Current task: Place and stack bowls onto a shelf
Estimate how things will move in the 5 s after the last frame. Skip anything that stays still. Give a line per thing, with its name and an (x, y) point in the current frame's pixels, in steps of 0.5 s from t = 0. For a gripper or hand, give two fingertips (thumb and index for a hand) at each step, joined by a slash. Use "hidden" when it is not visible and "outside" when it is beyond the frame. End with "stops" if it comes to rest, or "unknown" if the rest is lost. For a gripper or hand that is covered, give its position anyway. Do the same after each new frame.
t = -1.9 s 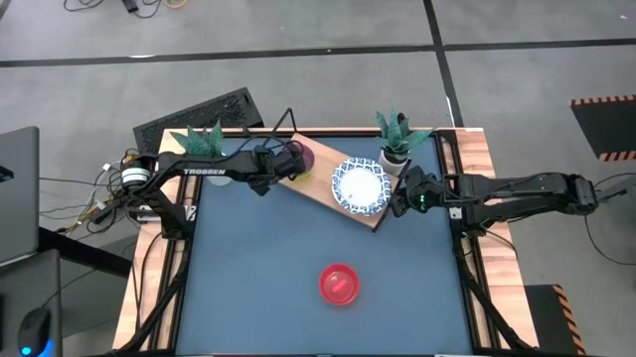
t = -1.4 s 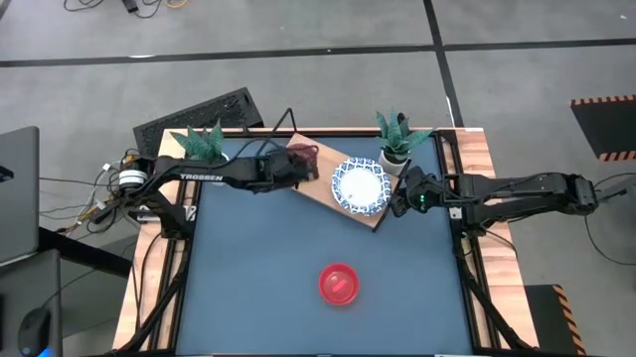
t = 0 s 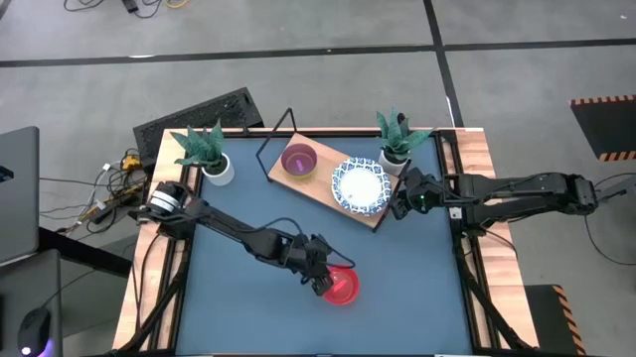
red bowl: (339, 284) (334, 259) (328, 235) (323, 210) (310, 165) (301, 151) (298, 151) (298, 154) (299, 157) (290, 158) (275, 158)
green bowl: (299, 164) (299, 164) (299, 164) (299, 164) hidden (299, 164) (299, 164) (299, 164) (299, 164) (290, 163) (276, 163)
wooden shelf with black frame: (332, 178) (332, 178) (332, 178) (332, 178) (332, 178) (332, 178) (332, 178) (332, 178) (332, 178) (324, 178) (310, 177)
blue and white patterned bowl: (361, 186) (361, 186) (361, 186) (361, 186) (361, 186) (361, 186) (361, 186) (361, 186) (361, 186) (351, 186) (334, 185)
robot's left gripper: (325, 264)/(330, 272) (321, 266)/(324, 271) (319, 255)/(319, 255) (310, 217)/(310, 217) (301, 172)/(301, 172) (290, 164)/(290, 164) (288, 160)/(288, 160) (285, 161)/(287, 160) (282, 159)/(287, 155) (304, 166)/(310, 164) (295, 145)/(300, 146)
robot's right gripper: (391, 199)/(397, 194) (391, 199)/(397, 195) (391, 199)/(397, 195) (391, 199)/(397, 195) (391, 198)/(397, 193) (391, 198)/(398, 193) (391, 197)/(398, 193) (391, 197)/(398, 193) (391, 198)/(397, 193) (390, 197)/(396, 192) (375, 185)/(380, 180)

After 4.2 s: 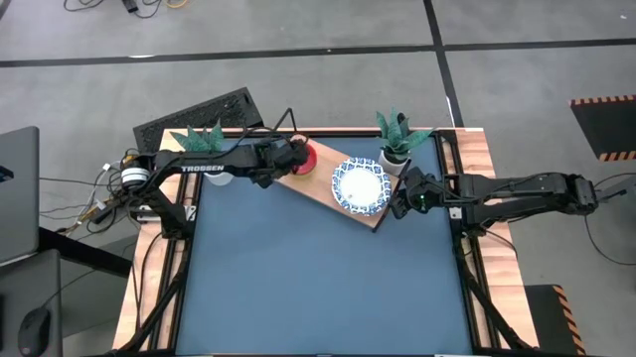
red bowl: (299, 158) (284, 158) (269, 159) stops
green bowl: (299, 164) (285, 163) (270, 163) hidden (270, 163) stops
wooden shelf with black frame: (332, 178) (318, 178) (304, 177) stops
blue and white patterned bowl: (361, 186) (344, 185) (327, 184) stops
robot's left gripper: (288, 161)/(294, 157) (306, 160)/(312, 159) (292, 142)/(297, 143) (295, 149)/(299, 155) (290, 173)/(292, 181) (284, 201)/(285, 207) (271, 201)/(270, 208) (254, 197)/(254, 203) (252, 204)/(252, 209) (253, 219)/(252, 225) (253, 221)/(252, 228)
robot's right gripper: (391, 198)/(397, 193) (383, 193)/(389, 189) (376, 187)/(381, 182) (388, 184)/(389, 175) (433, 177)/(433, 167) (419, 187)/(418, 179) (435, 174)/(434, 165) (417, 182)/(417, 174) (403, 190)/(403, 184) (399, 196)/(399, 190) (399, 196)/(399, 190)

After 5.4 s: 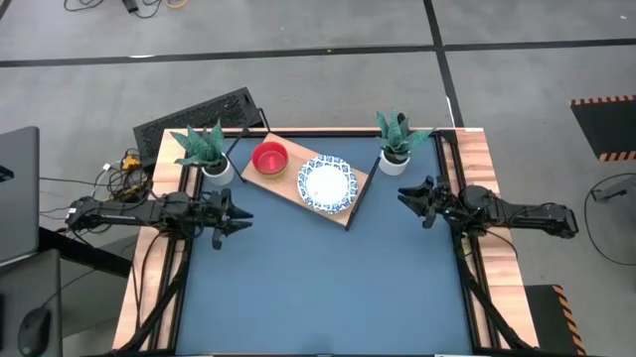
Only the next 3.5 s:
human hand: outside (14, 331)/(43, 321) (6, 344)/(27, 317) (20, 320)/(46, 311) stops

